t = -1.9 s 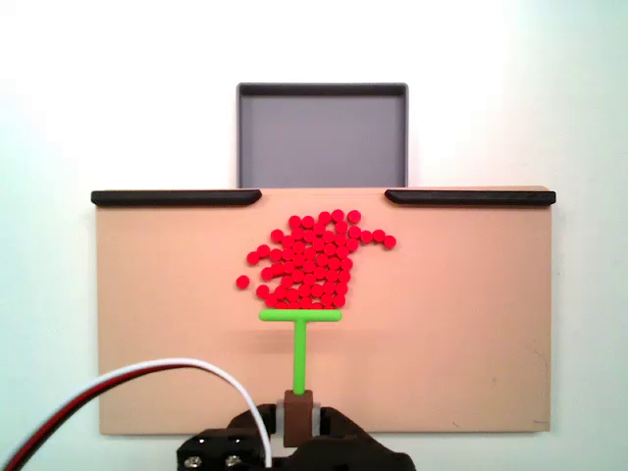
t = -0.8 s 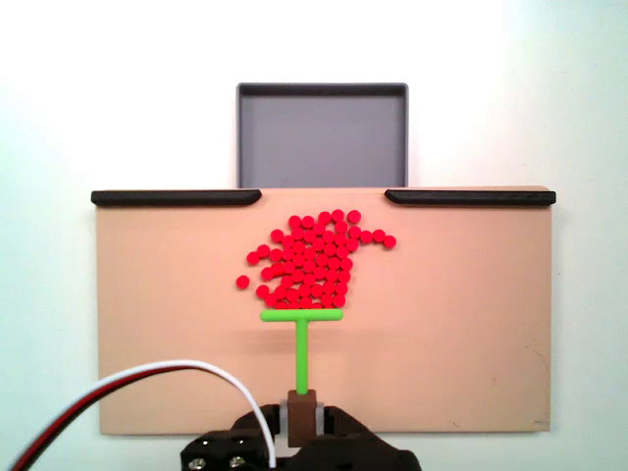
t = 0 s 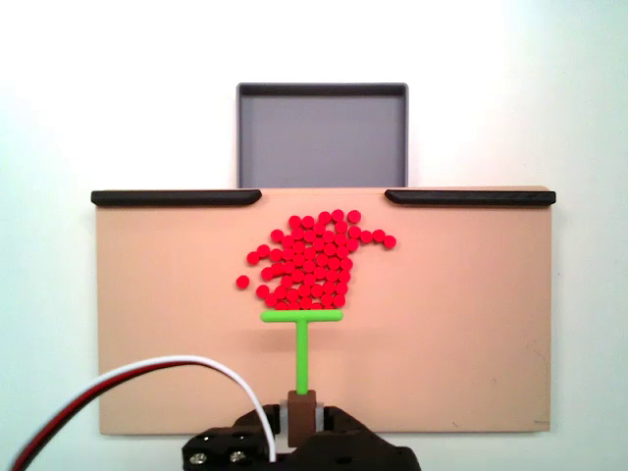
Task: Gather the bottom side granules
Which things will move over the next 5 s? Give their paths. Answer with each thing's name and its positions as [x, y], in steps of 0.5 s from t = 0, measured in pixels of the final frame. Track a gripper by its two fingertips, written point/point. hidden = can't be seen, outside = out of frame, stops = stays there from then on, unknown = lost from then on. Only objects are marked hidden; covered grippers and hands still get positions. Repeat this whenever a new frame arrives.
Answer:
green T-shaped pusher: [301, 374] [300, 375] [300, 377] [300, 380] [300, 384] [303, 389] [311, 389] [313, 386] stops
black robot gripper: [284, 405]/[320, 406] [282, 405]/[318, 407] [281, 407]/[317, 409] [281, 411]/[316, 413] [281, 414]/[316, 417] [286, 419]/[320, 422] [295, 419]/[328, 421] [297, 416]/[329, 417] [294, 414]/[326, 415] stops

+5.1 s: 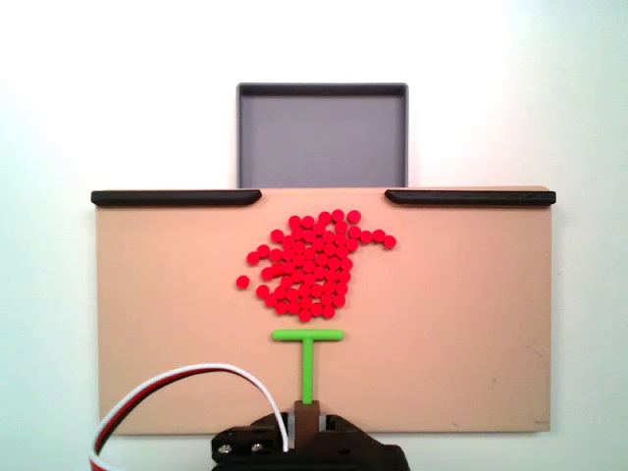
green T-shaped pusher: [308, 386] [307, 386] [307, 386] [307, 383] [306, 371] [306, 355] [308, 343] [310, 338] [313, 343] [315, 371] [320, 412]
pile of red granules: [311, 264] [311, 264] [311, 264] [311, 264] [311, 262] [311, 258] [311, 252] stops
black robot gripper: [291, 414]/[324, 415] [291, 414]/[323, 415] [291, 414]/[323, 415] [291, 412]/[323, 413] [291, 398]/[322, 399] [292, 383]/[322, 383] [293, 370]/[323, 371] [294, 365]/[325, 367] [297, 371]/[328, 373] [298, 402]/[331, 403] [302, 444]/[338, 446]

